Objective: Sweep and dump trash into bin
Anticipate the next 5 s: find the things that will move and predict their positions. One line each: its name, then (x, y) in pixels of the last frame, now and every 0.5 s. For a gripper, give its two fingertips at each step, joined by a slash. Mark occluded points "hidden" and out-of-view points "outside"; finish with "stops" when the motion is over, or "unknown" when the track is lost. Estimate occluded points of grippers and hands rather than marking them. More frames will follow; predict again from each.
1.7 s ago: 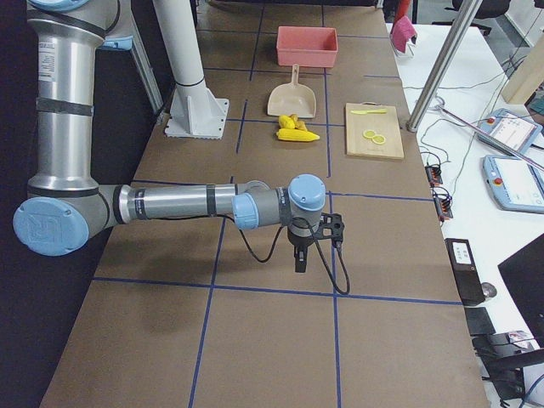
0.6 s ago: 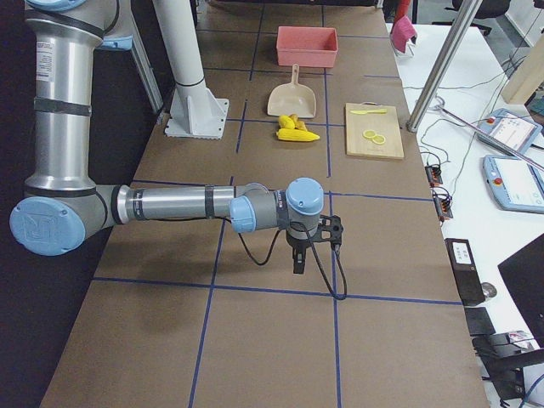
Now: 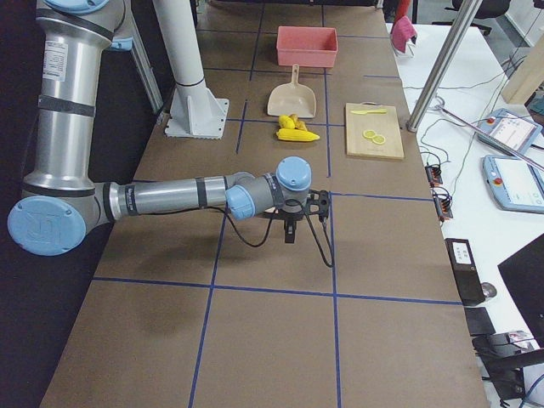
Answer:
beige hand brush with black bristles: (272, 209) (272, 209) (272, 209) (273, 207) (274, 203) (275, 197) (275, 182) (275, 167) (274, 160) (273, 155) (273, 152)
robot's left gripper: (314, 1)/(310, 7) (314, 2)/(310, 8) (313, 3)/(309, 9) (314, 3)/(310, 9) (317, 4)/(312, 10) (323, 12)/(315, 17) (325, 38)/(313, 41) (317, 59)/(304, 62) (305, 72)/(289, 73) (303, 75)/(287, 76) (297, 83)/(284, 83)
robot's right gripper: (291, 213)/(290, 238) (270, 197)/(266, 220) (259, 190)/(254, 210) (250, 192)/(246, 209) (246, 199)/(244, 206) (248, 191)/(247, 196) (248, 173)/(247, 178) (247, 160)/(247, 166) (248, 149)/(248, 154) stops

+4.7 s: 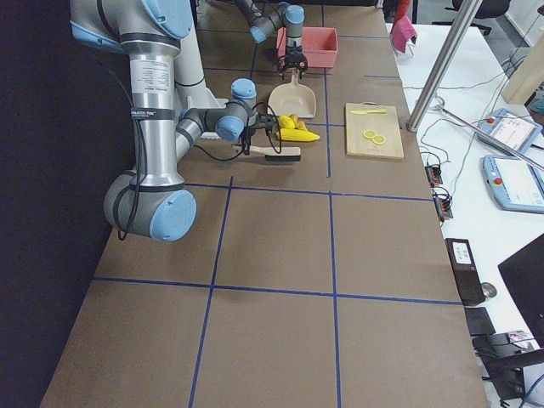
beige hand brush with black bristles: (273, 153) (273, 152) (273, 151) (273, 149) (274, 143) (275, 138) (277, 133) (279, 126) (281, 120) (282, 121) (283, 126)
beige dustpan: (292, 97) (293, 97) (295, 97) (296, 97) (296, 99) (296, 101) (295, 106) (295, 111) (294, 116) (297, 117) (301, 116)
yellow corn cob: (298, 135) (298, 135) (298, 135) (298, 135) (299, 133) (300, 132) (303, 131) (306, 129) (308, 128) (313, 127) (318, 125)
rounded yellow toy food: (286, 122) (286, 122) (286, 122) (286, 122) (285, 121) (285, 119) (286, 117) (287, 113) (288, 110) stops
robot's left gripper: (300, 79)/(283, 80) (295, 84)/(287, 85) (300, 82)/(294, 82) (299, 82)/(294, 82) (300, 83)/(294, 83) (298, 87)/(293, 87) (295, 97)/(289, 97) (295, 100)/(289, 101) stops
robot's right gripper: (247, 149)/(247, 154) (246, 149)/(246, 154) (247, 148)/(247, 153) (248, 147)/(248, 151) (246, 144)/(246, 149) (251, 137)/(251, 142) (256, 128)/(256, 132) (256, 123)/(257, 127) (257, 122)/(257, 126) (258, 118)/(258, 123) (254, 125)/(254, 130)

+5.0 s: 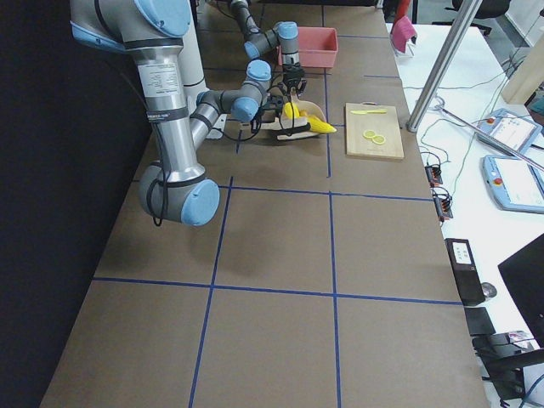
beige hand brush with black bristles: (283, 126) (281, 152) (279, 178) (276, 204) (276, 224) stops
beige dustpan: (301, 116) (308, 98) (315, 80) (323, 61) (324, 28) (323, 18) (322, 14) (321, 10) (315, 26) (307, 48) (299, 71)
yellow corn cob: (318, 125) (325, 106) (332, 87) (339, 67) (339, 33) (336, 33) (333, 40) (329, 48) stops
rounded yellow toy food: (291, 110) (298, 93) (305, 76) (312, 58) (314, 25) (313, 28) (313, 37) (312, 47) stops
orange-brown toy ginger: (303, 114) (311, 96) (318, 77) (325, 59) (327, 26) (319, 27) (310, 36) (301, 45) stops
robot's left gripper: (296, 103)/(290, 104) (300, 99)/(293, 100) (305, 79)/(300, 81) (317, 48)/(311, 49) (320, 17)/(314, 18) outside/(314, 1) outside outside outside (323, 11)/(317, 12) (306, 52)/(300, 52)
robot's right gripper: (254, 125)/(254, 130) (256, 141)/(256, 146) (255, 167)/(254, 172) (246, 206)/(246, 212) (246, 224)/(245, 230) (246, 227)/(245, 233) (246, 227)/(245, 233) (246, 227)/(245, 233) stops

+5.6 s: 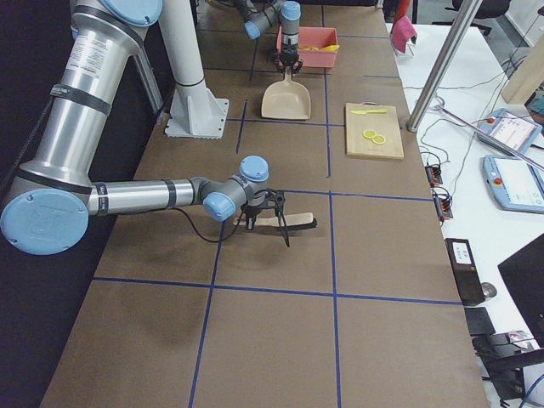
robot's left gripper: (291, 80)/(285, 80) (292, 83)/(285, 83) (305, 72)/(288, 74) (313, 53)/(296, 57) (314, 52)/(297, 56) (314, 51)/(297, 56) (319, 34)/(304, 41) (322, 6)/(313, 13) outside stops
robot's right gripper: (251, 222)/(250, 228) (252, 221)/(251, 227) (253, 223)/(252, 229) (251, 228)/(251, 234) (251, 226)/(250, 237) (254, 216)/(252, 237) (267, 215)/(264, 238) (273, 231)/(271, 257) (287, 249)/(288, 277) (291, 254)/(292, 283) (289, 256)/(290, 285)

